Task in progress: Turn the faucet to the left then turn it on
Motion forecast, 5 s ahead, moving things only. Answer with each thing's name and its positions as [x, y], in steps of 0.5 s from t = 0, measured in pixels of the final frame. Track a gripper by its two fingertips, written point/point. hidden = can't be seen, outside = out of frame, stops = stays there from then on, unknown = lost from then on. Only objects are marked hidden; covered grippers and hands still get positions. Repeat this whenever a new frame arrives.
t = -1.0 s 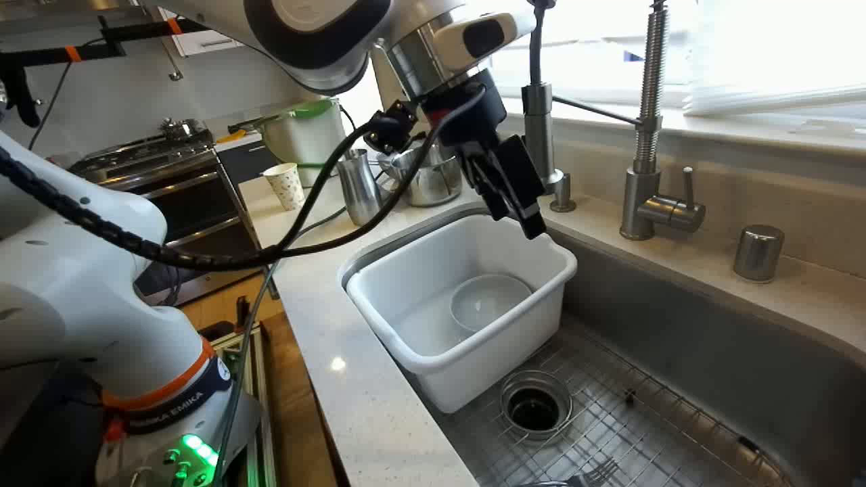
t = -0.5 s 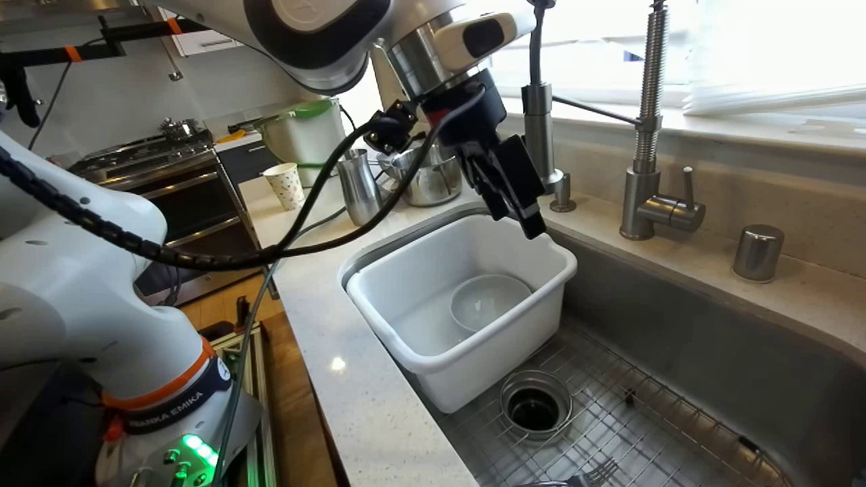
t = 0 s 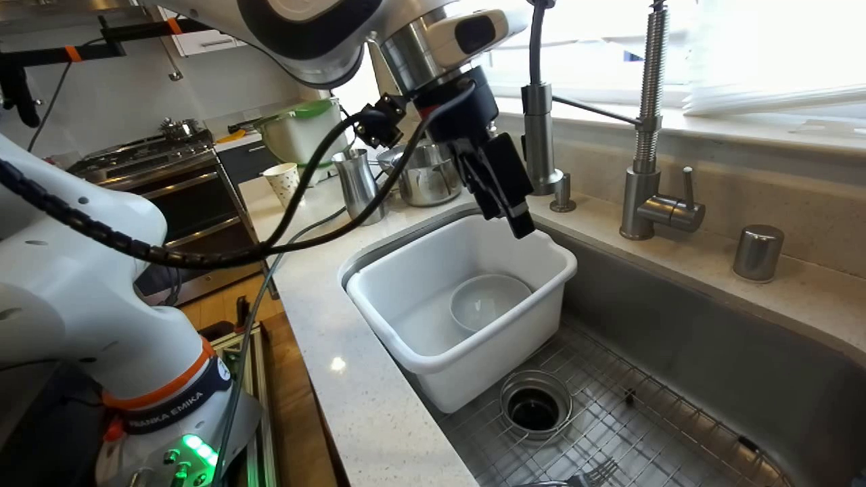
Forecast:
steel faucet spout with spray head: [539, 135] [539, 135] [539, 135] [539, 135] [535, 134] [524, 129] [508, 122] [495, 116] stops
gripper: [526, 233]/[494, 218] [500, 200]/[479, 188] [499, 182]/[476, 166] [523, 160]/[487, 152] [544, 150]/[499, 146] [533, 144]/[489, 139] [506, 135]/[465, 132] [502, 130]/[463, 130] [505, 145]/[463, 148] [580, 169]/[521, 168] [582, 167]/[523, 167]

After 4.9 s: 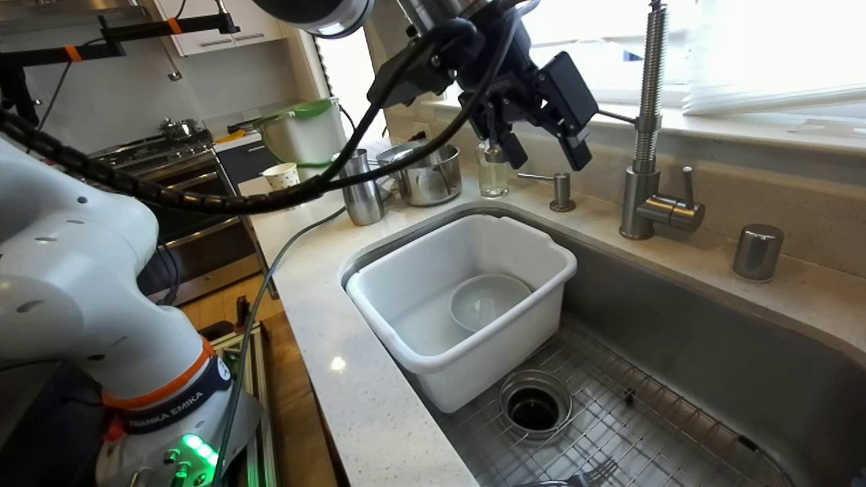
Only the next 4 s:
gripper: [582, 165]/[523, 166] [613, 177]/[553, 168] [685, 171]/[617, 166] [737, 180]/[662, 175] [764, 186]/[684, 180] [781, 192]/[697, 186] [791, 185]/[703, 179] [730, 179]/[644, 165] [601, 162]/[532, 133]

